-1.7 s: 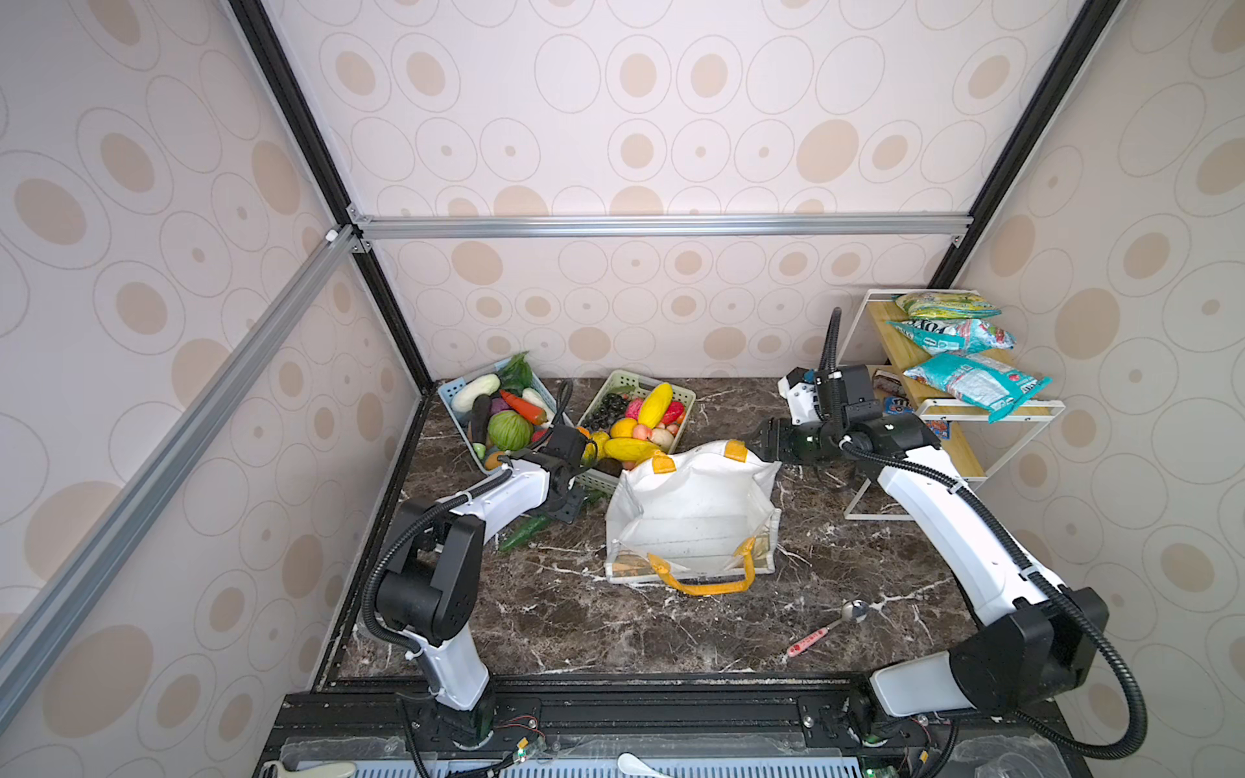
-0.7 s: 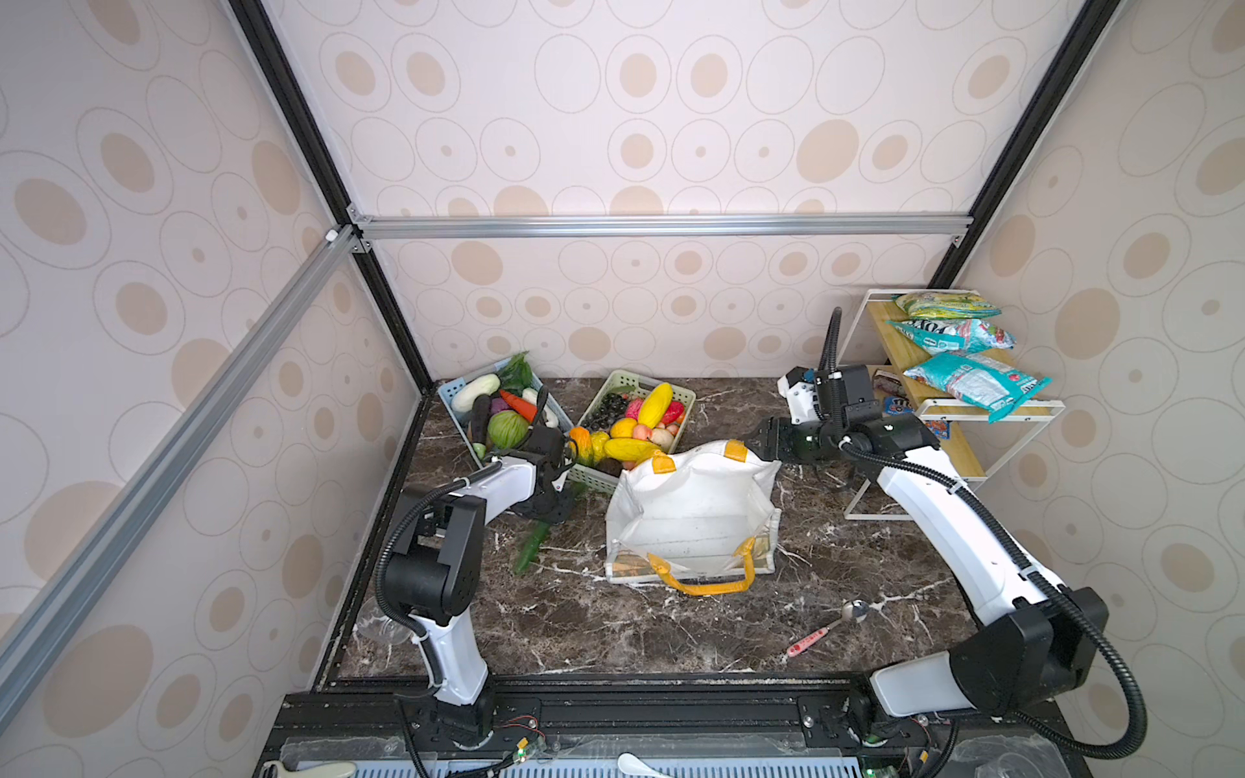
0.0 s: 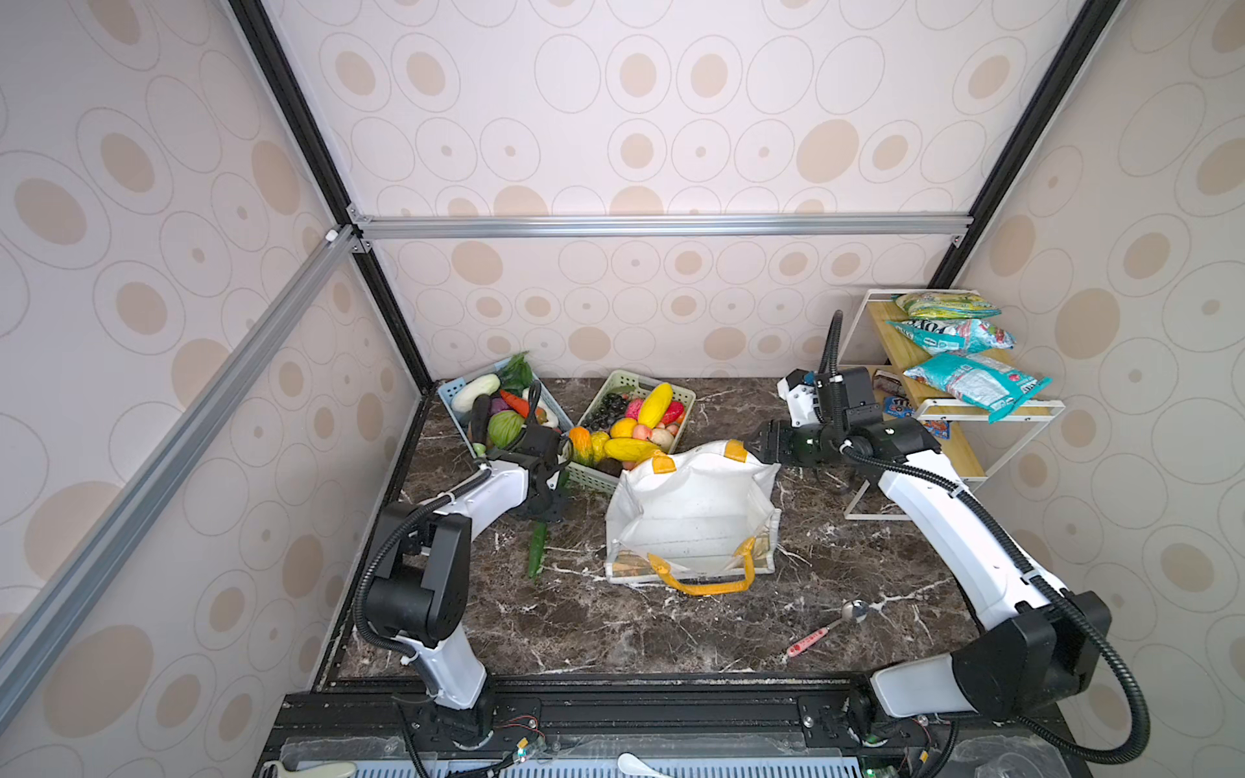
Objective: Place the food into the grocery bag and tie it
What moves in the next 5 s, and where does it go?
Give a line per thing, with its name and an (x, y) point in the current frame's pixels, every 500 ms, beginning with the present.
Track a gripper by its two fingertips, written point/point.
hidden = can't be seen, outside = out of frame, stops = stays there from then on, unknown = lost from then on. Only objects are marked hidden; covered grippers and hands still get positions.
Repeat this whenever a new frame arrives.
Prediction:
green cucumber: (543, 527) (543, 490) (543, 476) (549, 466) (577, 447) (668, 445) (695, 483) (696, 504) (689, 525) stops
robot's left gripper: (544, 513)/(553, 514) (548, 481)/(558, 481) (552, 463)/(561, 464) (555, 464)/(563, 465) (586, 423)/(594, 424) (680, 432)/(688, 435) (704, 472)/(710, 476) (703, 475)/(716, 482) (660, 431)/(685, 438) (547, 401)/(575, 396) (499, 417)/(526, 409)
robot's right gripper: (745, 444)/(770, 447) (746, 443)/(771, 447) (746, 444)/(770, 447) (745, 440)/(770, 443) (744, 441)/(768, 445) (751, 442)/(777, 446) (783, 430)/(811, 435) (779, 431)/(806, 436) (773, 432)/(799, 438) stops

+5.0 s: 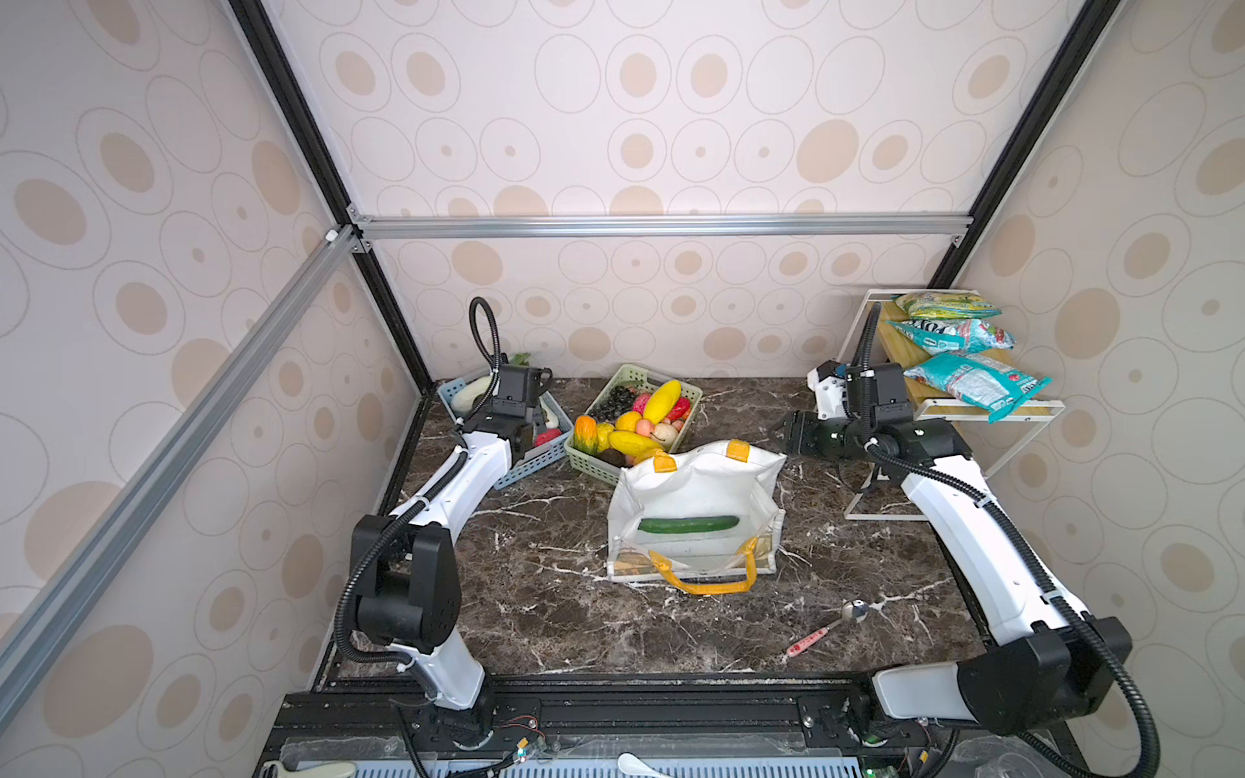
dark purple eggplant: hidden hidden (480, 422) (480, 422) (480, 422) (480, 422) (482, 420) (482, 417) (482, 405) (480, 397) (502, 389)
robot's left gripper: (499, 417)/(526, 409) (468, 421)/(494, 412) (461, 425)/(483, 414) (468, 406)/(490, 395) (467, 403)/(492, 391) (471, 408)/(494, 398) (475, 408)/(491, 401) (475, 407)/(490, 400) (471, 396)/(486, 388) (474, 388)/(489, 380) (505, 374)/(520, 365)

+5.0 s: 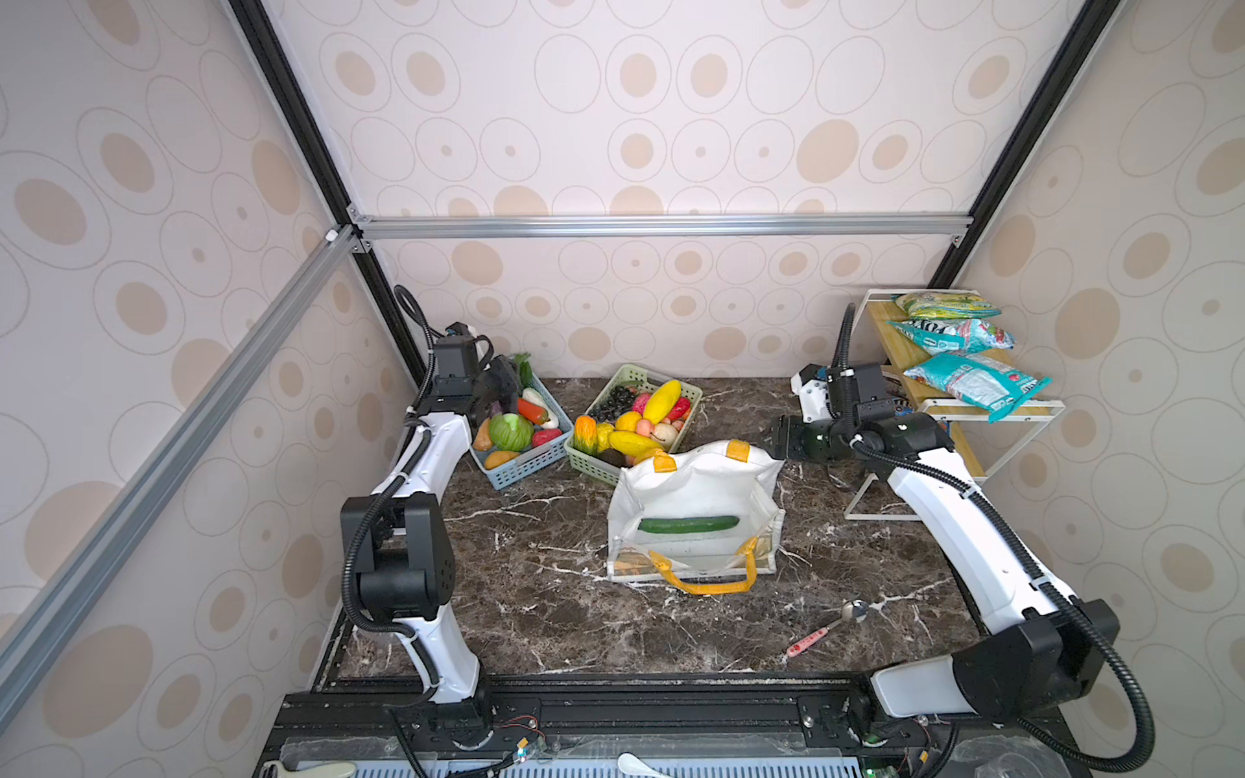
dark purple eggplant: (502, 389) (554, 393) (603, 402) (641, 431) (679, 459) (700, 482) (705, 499) (704, 512) (703, 520) (696, 536) (693, 545)
robot's left gripper: (505, 374)/(520, 365) (565, 367)/(580, 360) (620, 379)/(635, 374) (667, 398)/(682, 396) (703, 433)/(719, 434) (729, 458)/(746, 465) (721, 475)/(739, 484) (722, 491)/(739, 502) (718, 495)/(735, 507) (706, 503)/(729, 519) (709, 488)/(737, 507)
robot's right gripper: (759, 439)/(785, 443) (760, 442)/(787, 446) (759, 444)/(786, 448) (758, 445)/(784, 449) (757, 445)/(784, 449) (756, 445)/(782, 449) (757, 444)/(783, 448) (757, 445)/(783, 449) (764, 445)/(791, 449) (782, 445)/(810, 450) (781, 446)/(809, 451)

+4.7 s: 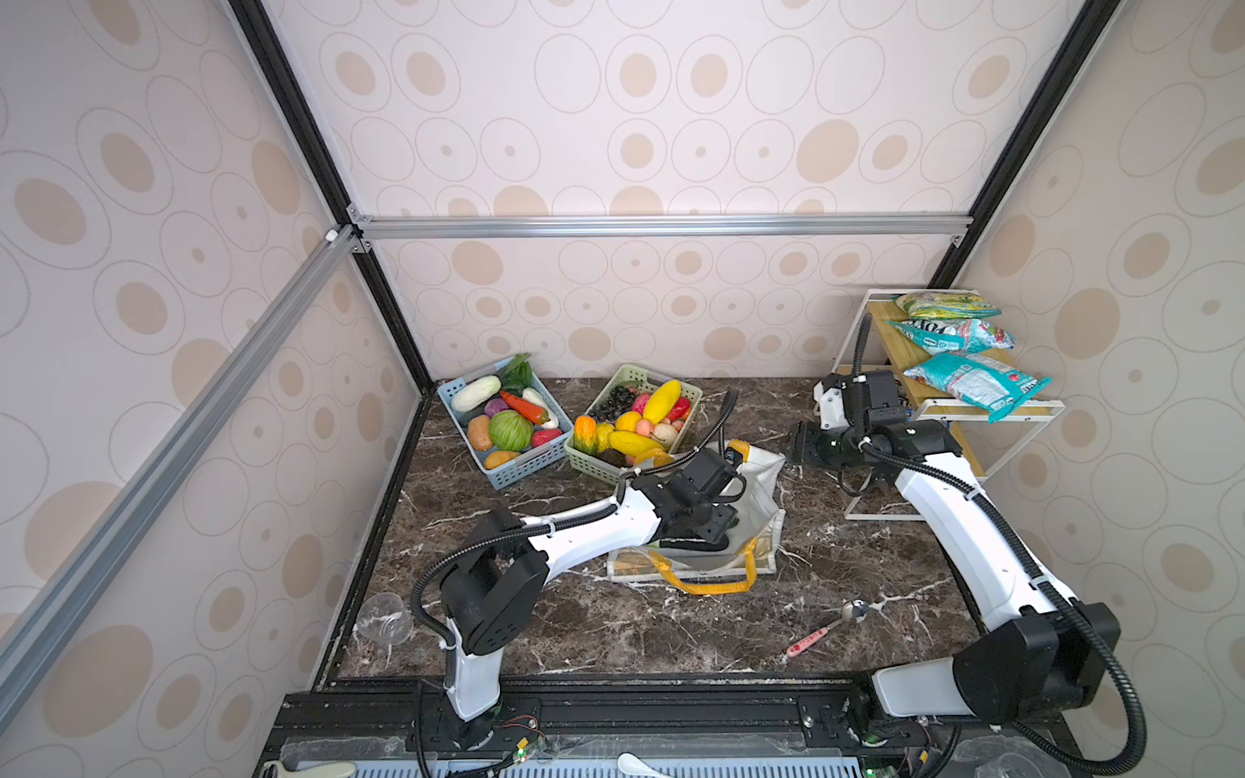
orange and green papaya: (586, 432) hidden hidden hidden hidden (586, 432) (586, 432) (586, 432) (584, 424) (589, 417) (616, 418)
robot's left gripper: (704, 500)/(730, 519) (713, 470)/(743, 488) (678, 418)/(712, 431) (596, 403)/(632, 407) (567, 416)/(600, 416) (567, 420)/(598, 419) (578, 418)/(599, 417) (579, 418)/(596, 417) (574, 399)/(592, 399) (577, 387)/(596, 386) (604, 383)/(622, 381)

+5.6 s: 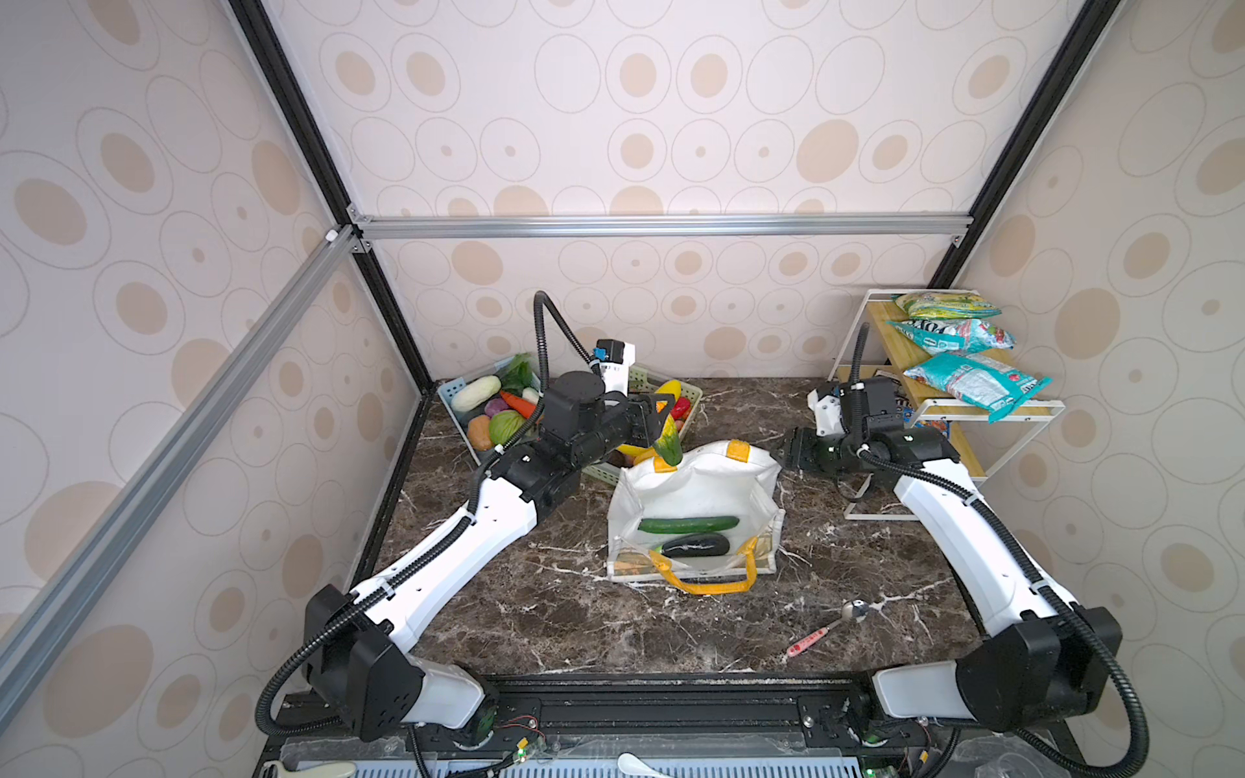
orange and green papaya: (665, 436) (697, 473) (707, 503) (701, 523) stops
robot's left gripper: (655, 398)/(675, 399) (694, 431)/(714, 435) (708, 466)/(729, 473) (705, 487)/(726, 495) (699, 498)/(720, 507) (698, 498)/(726, 509) (699, 492)/(731, 505) (702, 476)/(742, 491) (686, 449)/(727, 461) (588, 399)/(629, 396) (508, 411)/(545, 398)

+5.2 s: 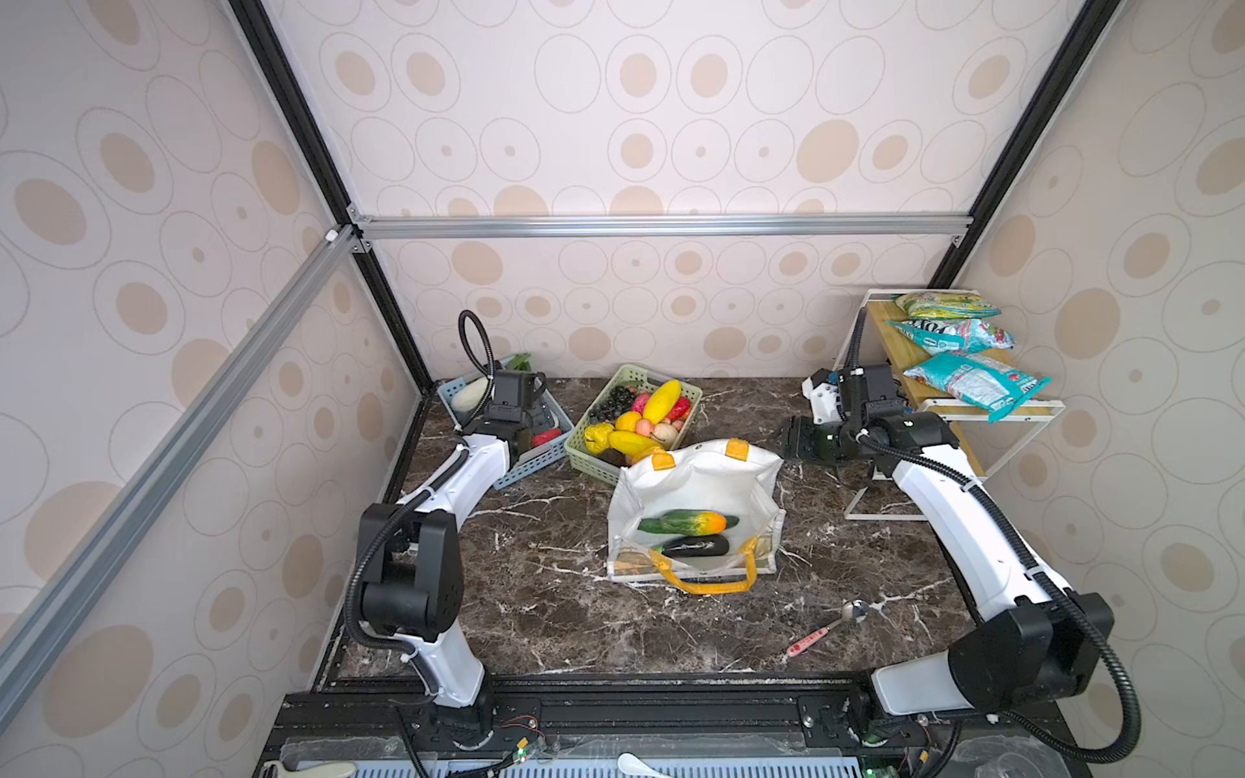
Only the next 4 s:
orange carrot: hidden hidden hidden hidden hidden hidden hidden (587, 398) (619, 398)
robot's left gripper: (509, 423)/(541, 408) (530, 426)/(553, 407) (537, 422)/(556, 401) (536, 419)/(547, 405) (535, 421)/(545, 409) (542, 422)/(554, 411) (560, 424)/(572, 413) (595, 428)/(609, 420) (620, 435)/(634, 428)

